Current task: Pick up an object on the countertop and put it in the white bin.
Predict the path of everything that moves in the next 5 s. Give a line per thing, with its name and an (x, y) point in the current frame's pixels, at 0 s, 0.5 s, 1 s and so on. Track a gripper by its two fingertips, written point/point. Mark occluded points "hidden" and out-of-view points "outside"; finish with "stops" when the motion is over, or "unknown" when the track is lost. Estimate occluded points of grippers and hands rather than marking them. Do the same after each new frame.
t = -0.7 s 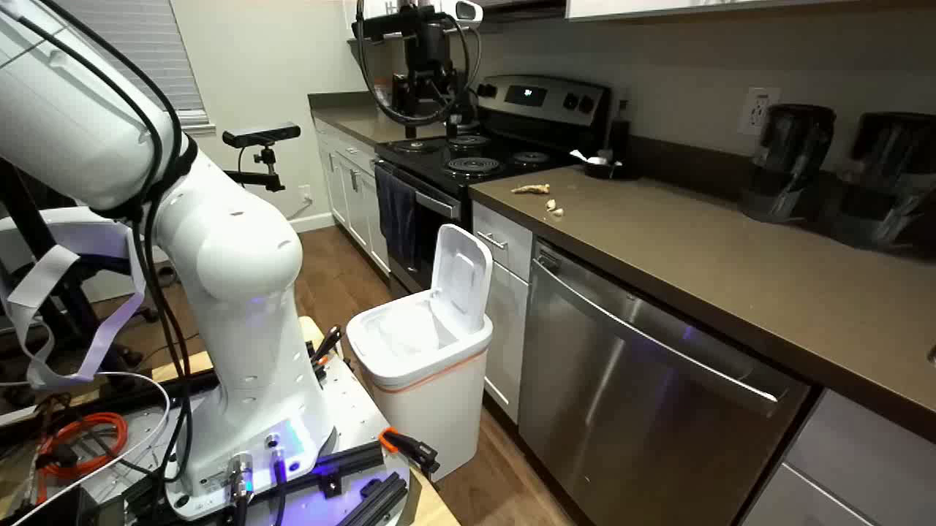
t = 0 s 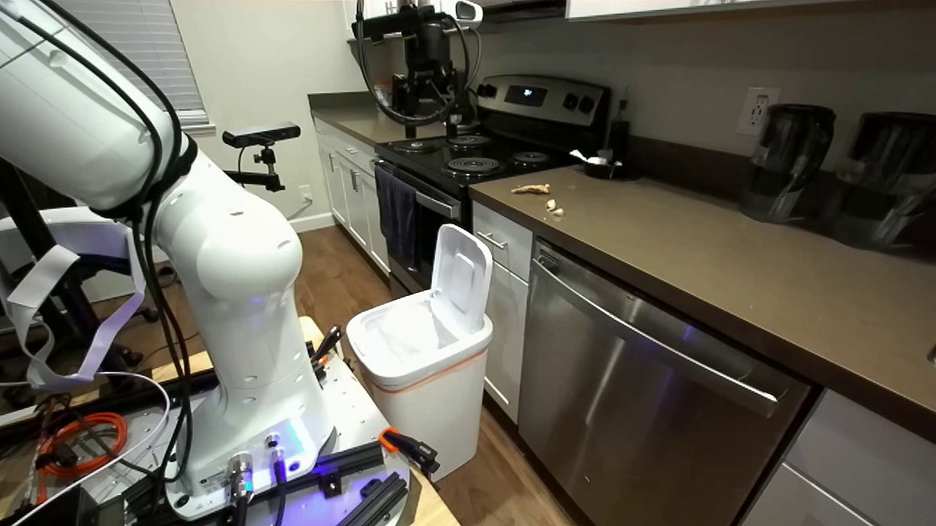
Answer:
gripper: (451, 139)/(414, 139) (462, 164)/(427, 161) (487, 182)/(455, 176) (527, 192)/(496, 185) (568, 195)/(537, 190) (589, 194)/(558, 190) (589, 202)/(558, 197) (584, 213)/(556, 207) (577, 216)/(556, 211) stops

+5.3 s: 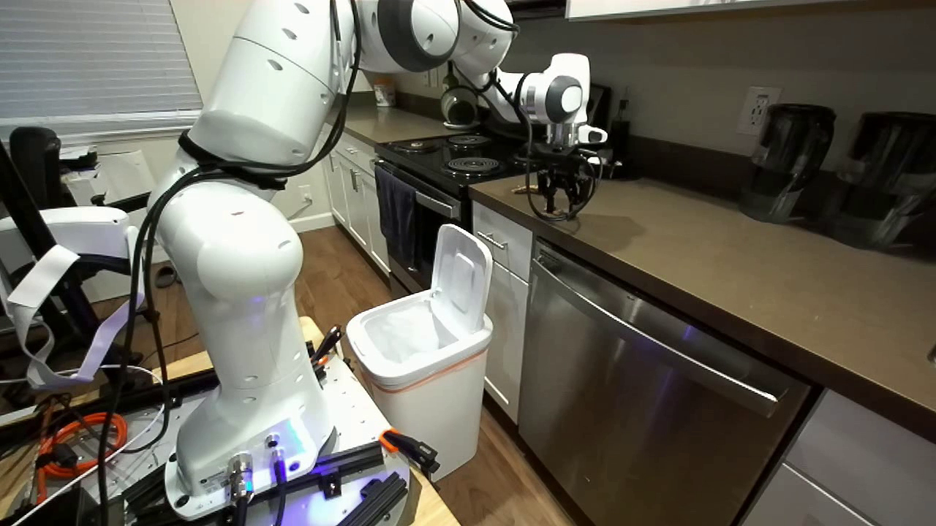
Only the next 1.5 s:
small beige food scrap: (557, 212) (547, 198) (536, 183) (529, 174)
gripper: (572, 218)/(552, 212) (564, 216)/(558, 214) (552, 206)/(545, 204) (513, 177)/(506, 175)

